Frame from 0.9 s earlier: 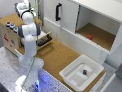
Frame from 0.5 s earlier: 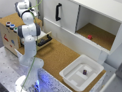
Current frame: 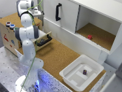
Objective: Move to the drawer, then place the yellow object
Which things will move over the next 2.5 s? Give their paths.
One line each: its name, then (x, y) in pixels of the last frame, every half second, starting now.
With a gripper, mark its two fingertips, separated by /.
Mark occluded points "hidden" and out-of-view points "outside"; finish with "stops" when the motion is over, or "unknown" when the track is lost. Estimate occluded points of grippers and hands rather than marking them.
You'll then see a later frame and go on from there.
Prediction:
small yellow object: (33, 24) (34, 28) (35, 32) (36, 35) (35, 36) (35, 36)
robot gripper: (34, 23)/(32, 24) (35, 27)/(33, 28) (36, 31)/(34, 32) (37, 35)/(34, 36) (37, 34)/(32, 37) (38, 32)/(32, 34)

